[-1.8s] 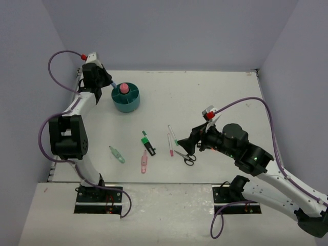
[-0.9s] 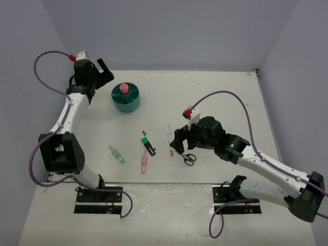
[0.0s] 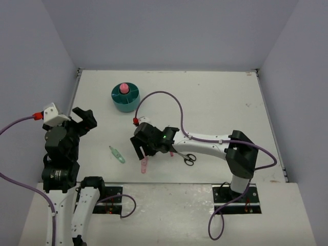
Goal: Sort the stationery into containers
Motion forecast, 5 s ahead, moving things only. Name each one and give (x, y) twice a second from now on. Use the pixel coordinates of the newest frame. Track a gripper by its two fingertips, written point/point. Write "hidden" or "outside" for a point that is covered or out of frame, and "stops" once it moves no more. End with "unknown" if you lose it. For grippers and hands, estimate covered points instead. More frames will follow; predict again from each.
pink correction tape pen: (144, 162) (144, 162) (144, 162) (146, 155) (151, 132) (156, 130) (153, 128) (153, 128) (152, 123) stops
robot's left gripper: (72, 120)/(90, 110) (80, 124)/(99, 116) (82, 124)/(101, 117) (85, 123)/(103, 117) (129, 120)/(137, 121) (146, 121)/(148, 123) (154, 122)/(155, 123) (155, 122)/(155, 123) (151, 114)/(152, 115) (151, 115)/(152, 115) (152, 119)/(152, 119)
robot's right gripper: (138, 155)/(152, 148) (138, 169)/(149, 164) (139, 164)/(144, 163) (144, 162)/(147, 160) (155, 139)/(158, 137) (158, 138)/(161, 136) (154, 136)/(157, 134) (155, 138)/(159, 136) (155, 152)/(168, 141) (162, 136)/(171, 132) (145, 133)/(149, 132)

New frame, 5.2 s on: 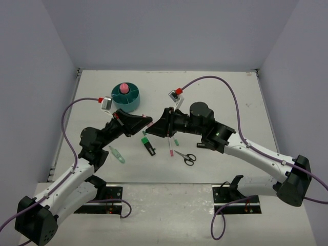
pink correction tape pen: (150, 124) (150, 124) hidden hidden hidden (142, 131) (145, 132) (145, 131) (137, 125) (139, 126) (145, 124)
robot's left gripper: (152, 119)/(152, 119) (149, 112)/(153, 115) (151, 120)/(154, 116) (152, 121)/(151, 115) (155, 125)/(153, 117) (153, 121)/(153, 117) (153, 120)/(153, 119) (153, 118)/(153, 118) (148, 113)/(149, 113) (143, 107)/(150, 110) (133, 102)/(144, 105)
robot's right gripper: (146, 131)/(148, 130) (147, 130)/(148, 130) (144, 128)/(146, 127) (142, 127)/(143, 126) (140, 131)/(141, 129) (145, 139)/(145, 138) (149, 141)/(149, 139) (147, 140)/(148, 139) (139, 133)/(140, 132) (142, 137)/(142, 136) (149, 135)/(150, 134)

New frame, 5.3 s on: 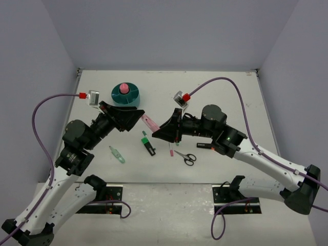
pink correction tape pen: (149, 122) (154, 123) (149, 120) (149, 118) (156, 118) (144, 105) (113, 84) hidden hidden hidden (116, 92)
robot's left gripper: (137, 107)/(144, 110) (152, 114)/(152, 115) (152, 115)/(152, 116) (151, 113)/(151, 114) (158, 122)/(159, 123) (148, 97)/(149, 97) (99, 85)/(100, 84) (105, 76)/(106, 75) (111, 81)/(113, 81) (103, 90)/(117, 82) (81, 95)/(95, 81)
robot's right gripper: (153, 135)/(153, 133) (156, 135)/(156, 133) (152, 131)/(152, 130) (141, 128)/(142, 127) (158, 134)/(158, 132) (160, 136)/(168, 121) (177, 135)/(190, 123) (175, 138)/(188, 126) (175, 138)/(188, 126) (174, 138)/(187, 126) (156, 142)/(169, 133)

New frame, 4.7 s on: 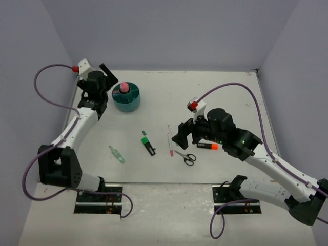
green correction tape pen: (117, 155) (117, 155) (117, 155) (117, 155) (117, 155) hidden hidden (154, 132) (157, 129) stops
robot's left gripper: (96, 86)/(110, 75) (75, 109)/(93, 98) (80, 124)/(98, 116) (83, 123)/(101, 116) (84, 123)/(102, 116) (84, 123)/(102, 116) (82, 123)/(100, 115) (122, 121)/(131, 118) (147, 128)/(151, 129) (152, 126)/(156, 126) (158, 125)/(158, 125)
robot's right gripper: (172, 138)/(185, 127) (129, 145)/(141, 136) (124, 159)/(132, 152) (119, 158)/(127, 152) (117, 157)/(123, 152) (121, 152)/(126, 148) (137, 155)/(139, 153) (153, 145)/(155, 143) (161, 137)/(163, 136) stops

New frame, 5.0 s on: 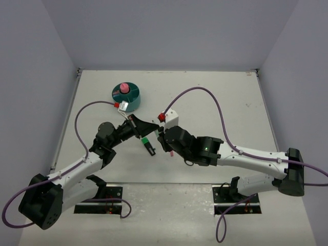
green correction tape pen: (157, 130) (154, 132) (151, 132) (145, 119) (146, 122) (149, 125) (150, 123) (151, 122) (151, 129) stops
robot's left gripper: (158, 125)/(158, 125) (155, 126)/(155, 126) (151, 126)/(152, 126) (144, 113)/(145, 113) (146, 117)/(146, 117) (151, 121)/(151, 121) (152, 125)/(155, 124) (158, 129)/(157, 124) (150, 119)/(150, 116) stops
robot's right gripper: (159, 138)/(162, 137) (157, 141)/(160, 139) (155, 141)/(157, 140) (155, 157)/(168, 148) (152, 135)/(160, 132) (145, 134)/(147, 133) (148, 131)/(149, 130) (145, 133)/(146, 132) (151, 145)/(151, 144) (153, 146)/(153, 145) (153, 147)/(154, 146)

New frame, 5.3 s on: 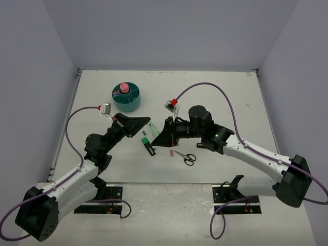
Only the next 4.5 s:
green correction tape pen: (153, 129) (146, 124) (148, 127) (152, 125) (130, 101) hidden (110, 76) (113, 84) (116, 91) (116, 92)
robot's left gripper: (149, 118)/(149, 118) (143, 112)/(143, 113) (148, 118)/(149, 120) (155, 128)/(155, 129) (128, 95)/(129, 95) (97, 71)/(98, 70) (106, 72)/(107, 72) (111, 83)/(112, 82) (107, 87)/(117, 81) (84, 82)/(98, 73)
robot's right gripper: (152, 144)/(153, 143) (142, 134)/(143, 133) (148, 139)/(148, 138) (153, 149)/(154, 142) (168, 142)/(180, 132) (175, 136)/(190, 128) (174, 138)/(189, 130) (173, 139)/(188, 131) stops

